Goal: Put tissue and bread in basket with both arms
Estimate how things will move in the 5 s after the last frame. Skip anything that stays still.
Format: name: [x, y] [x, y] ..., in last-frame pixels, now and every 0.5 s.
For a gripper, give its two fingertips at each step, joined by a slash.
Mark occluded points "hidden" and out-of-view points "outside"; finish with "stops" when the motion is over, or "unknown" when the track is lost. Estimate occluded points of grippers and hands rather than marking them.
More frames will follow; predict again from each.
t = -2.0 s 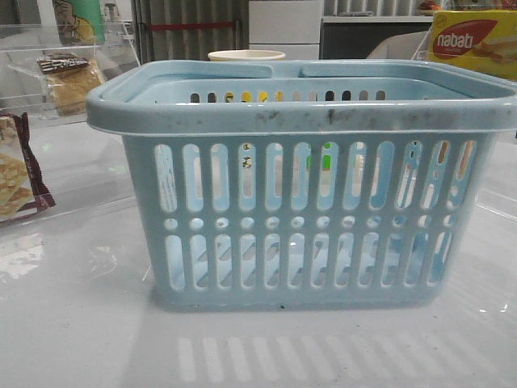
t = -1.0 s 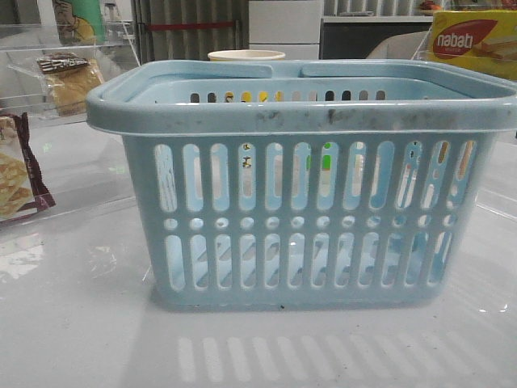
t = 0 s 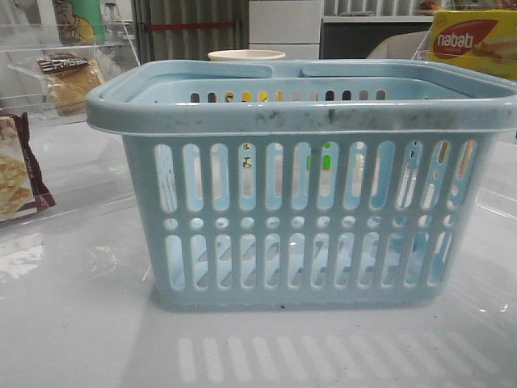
black tissue pack: hidden hidden hidden hidden hidden hidden hidden hidden hidden [361, 52] [378, 155]
right gripper: outside outside outside outside outside outside outside outside outside [349, 15]/[394, 18] [332, 31]/[390, 33]

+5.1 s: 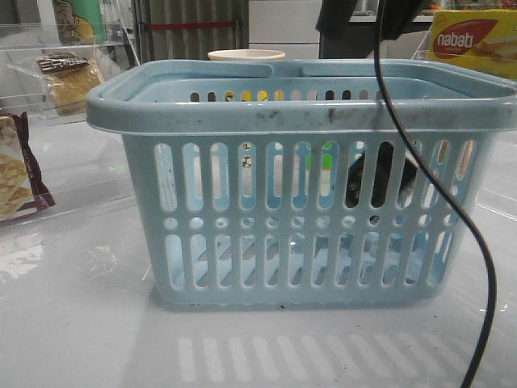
black tissue pack: [381, 177] [404, 251] stops
bread in clear wrapper: [71, 82] [71, 82] [71, 82] [71, 82] [71, 82] [71, 82] [72, 82] [72, 71] [71, 59] hidden [265, 37]
left gripper: outside outside outside outside outside outside [77, 78]/[15, 79] [70, 69]/[29, 70] [57, 55]/[41, 55] outside outside

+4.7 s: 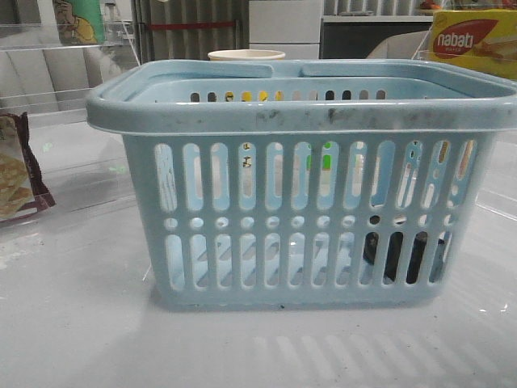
bread in clear wrapper: hidden [265, 38] [266, 106] [266, 174] [267, 202] stops

